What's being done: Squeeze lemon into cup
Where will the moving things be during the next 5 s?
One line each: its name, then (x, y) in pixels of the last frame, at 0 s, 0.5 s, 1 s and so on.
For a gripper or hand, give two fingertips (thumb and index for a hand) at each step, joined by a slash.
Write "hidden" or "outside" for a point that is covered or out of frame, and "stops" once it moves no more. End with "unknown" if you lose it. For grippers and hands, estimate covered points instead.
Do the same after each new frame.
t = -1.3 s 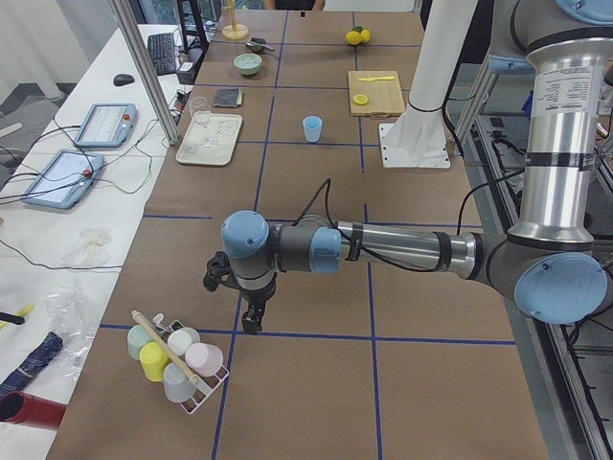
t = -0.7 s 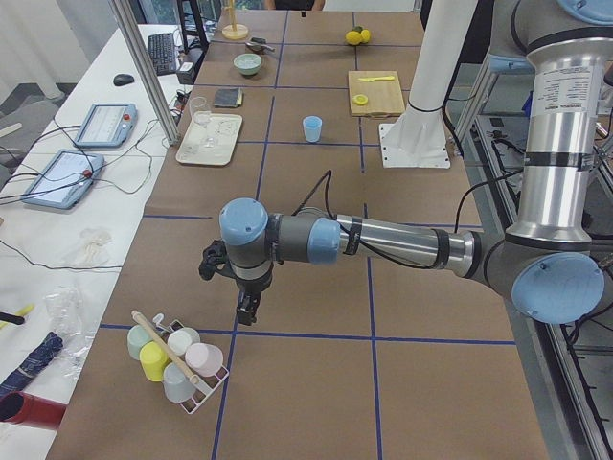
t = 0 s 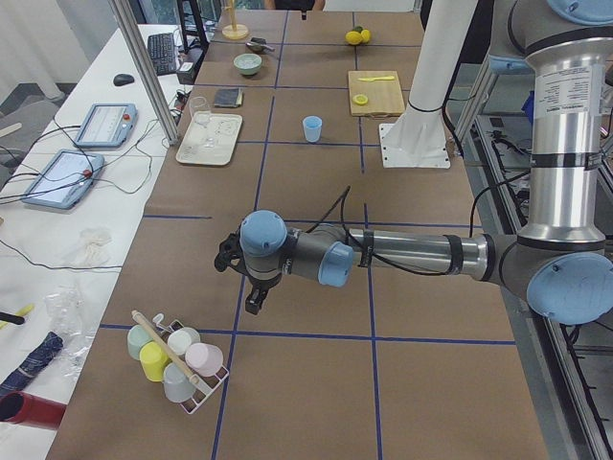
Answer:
robot's left gripper: (258, 306)/(273, 276) (270, 281)/(278, 252) (272, 278)/(279, 249) (271, 276)/(278, 247) stops
robot's right gripper: (304, 21)/(304, 13) (304, 27)/(303, 20) (310, 41)/(309, 34) (328, 74)/(328, 66) (354, 99)/(352, 88) (360, 104)/(358, 93) (361, 105)/(359, 94) (361, 106)/(359, 95) (361, 106)/(359, 96) (360, 105)/(358, 97) (360, 99)/(358, 92)

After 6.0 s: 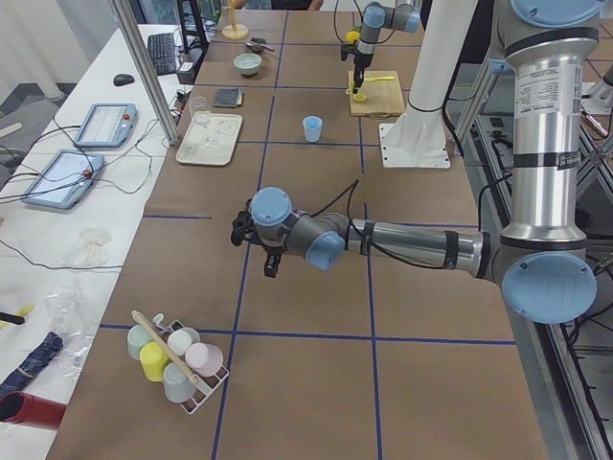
yellow lemon slice: (353, 92) (351, 89) (345, 89) (332, 96) (320, 103) (313, 110) (309, 116) (311, 120) (312, 123) hidden hidden
hand on the left: outside outside (220, 15)/(215, 20) outside outside outside outside outside (132, 18)/(130, 26) (65, 29)/(63, 35) (18, 51)/(16, 58)
robot's left gripper: (274, 271)/(282, 242) (274, 272)/(282, 243) (276, 273)/(284, 245) (278, 276)/(286, 247) (280, 277)/(287, 248) (279, 276)/(287, 247) (279, 275)/(287, 246) (279, 274)/(287, 246) (279, 274)/(287, 245) (282, 272)/(288, 243) (283, 255)/(286, 230)
robot's right gripper: (354, 94)/(353, 90) (352, 93)/(352, 89) (349, 92)/(349, 89) (339, 96)/(339, 92) (320, 106)/(321, 102) (308, 117)/(309, 113) (308, 120)/(309, 115) (311, 123)/(313, 115) (311, 123)/(314, 114) (313, 110)/(316, 99) (314, 78)/(315, 68)

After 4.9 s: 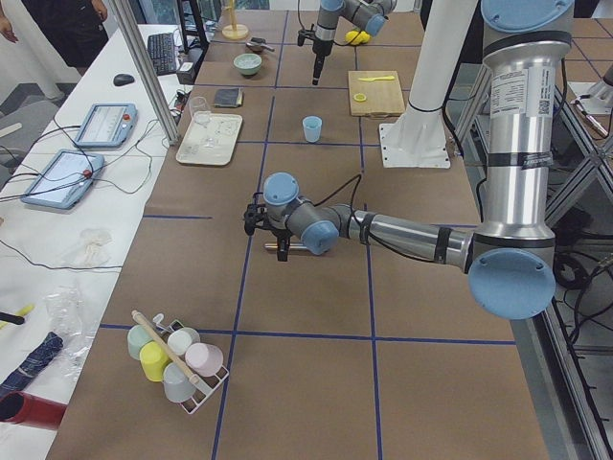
steel muddler with black tip: (296, 246) (296, 246) (296, 246) (296, 246) (296, 246) (295, 237) (292, 216) (289, 196) (286, 153) (285, 115) (287, 89)
hand on the left: (16, 36)/(14, 42) (22, 88)/(19, 97) (26, 125)/(23, 135) (25, 123)/(24, 133) (24, 120)/(25, 130) (27, 117)/(30, 126) (36, 114)/(41, 120) (46, 110)/(52, 114) (91, 90)/(100, 92) (120, 77)/(131, 79) (122, 76)/(133, 79)
hand on the right: (99, 14)/(103, 20) (91, 13)/(96, 17) (81, 17)/(86, 21) (67, 38)/(72, 41) (52, 58)/(58, 61) (45, 70)/(51, 72) (46, 69)/(52, 71) (47, 69)/(54, 71) outside outside outside
robot's left gripper: (284, 258)/(286, 232) (282, 254)/(285, 231) (282, 258)/(285, 239) (282, 257)/(285, 239) (283, 255)/(285, 242) (284, 251)/(285, 244) (283, 238)/(285, 231) (276, 200)/(278, 194) (273, 154)/(276, 149) (270, 105)/(273, 100) (275, 77)/(278, 72)
robot's right gripper: (314, 87)/(316, 76) (313, 68)/(313, 57) (313, 67)/(313, 56) (313, 67)/(313, 56) (312, 68)/(313, 57) (312, 68)/(313, 57) (312, 68)/(313, 57) (311, 67)/(312, 55) (310, 64)/(311, 53) (310, 60)/(311, 49) (309, 54)/(310, 43)

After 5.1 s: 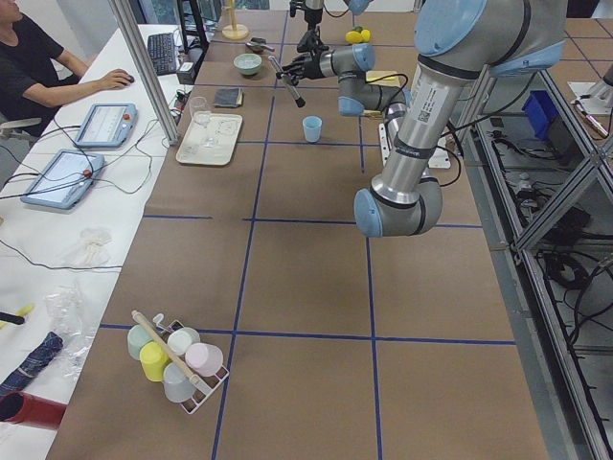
steel muddler with black tip: (287, 81) (292, 88) (297, 95) (299, 102) (300, 110) (302, 106) (303, 96) (297, 92) (284, 104) (274, 143) (265, 182)
robot's left gripper: (277, 77)/(280, 72) (286, 85)/(289, 80) (287, 90)/(290, 85) (291, 97)/(293, 92) (292, 105)/(295, 101) (293, 109)/(296, 104) (294, 100)/(297, 96) (290, 75)/(293, 72) (272, 99)/(275, 95) (251, 146)/(255, 142) (241, 188)/(245, 183)

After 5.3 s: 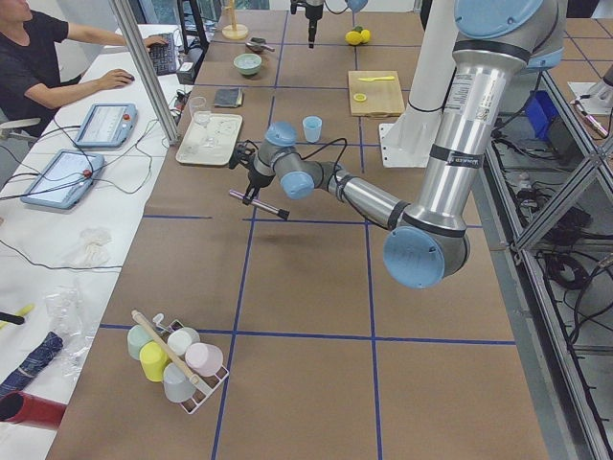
steel muddler with black tip: (260, 204) (276, 222) (281, 233) (279, 237) (280, 239) (282, 240) (284, 241) (284, 241) (284, 241) (284, 241) hidden
hand on the right: (153, 45)/(168, 41) (153, 45)/(168, 41) (153, 45)/(168, 41) (153, 45)/(168, 41) (153, 45)/(168, 41) (153, 45)/(168, 41) (153, 47)/(167, 43) (152, 52)/(164, 49) (150, 57)/(161, 54) stops
robot's left gripper: (246, 205)/(250, 200) (267, 229)/(268, 223) (271, 241)/(271, 235) (266, 243)/(267, 237) (269, 246)/(270, 240) (270, 247)/(272, 241) (270, 248)/(272, 240) (268, 243)/(273, 222) (248, 245)/(258, 223) (232, 298)/(247, 270) (241, 334)/(254, 300)
robot's right gripper: (311, 49)/(312, 38) (311, 49)/(312, 38) (311, 49)/(312, 38) (311, 49)/(312, 38) (311, 49)/(312, 38) (311, 50)/(312, 39) (311, 50)/(312, 39) (310, 48)/(311, 37) (300, 37)/(301, 27) (296, 19)/(295, 10) (299, 12)/(298, 4)

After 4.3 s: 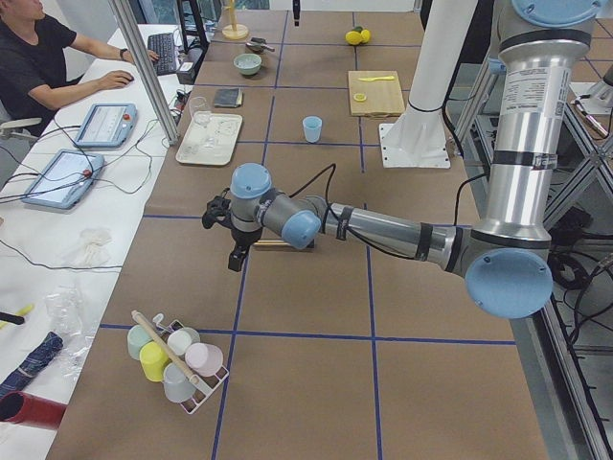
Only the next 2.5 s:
robot's left gripper: (237, 270)/(251, 244) (233, 331)/(249, 299) (249, 328)/(259, 293) (257, 324)/(266, 290) (258, 320)/(267, 286) (251, 319)/(262, 286)
robot's right gripper: (297, 27)/(296, 17) (298, 13)/(297, 5) stops

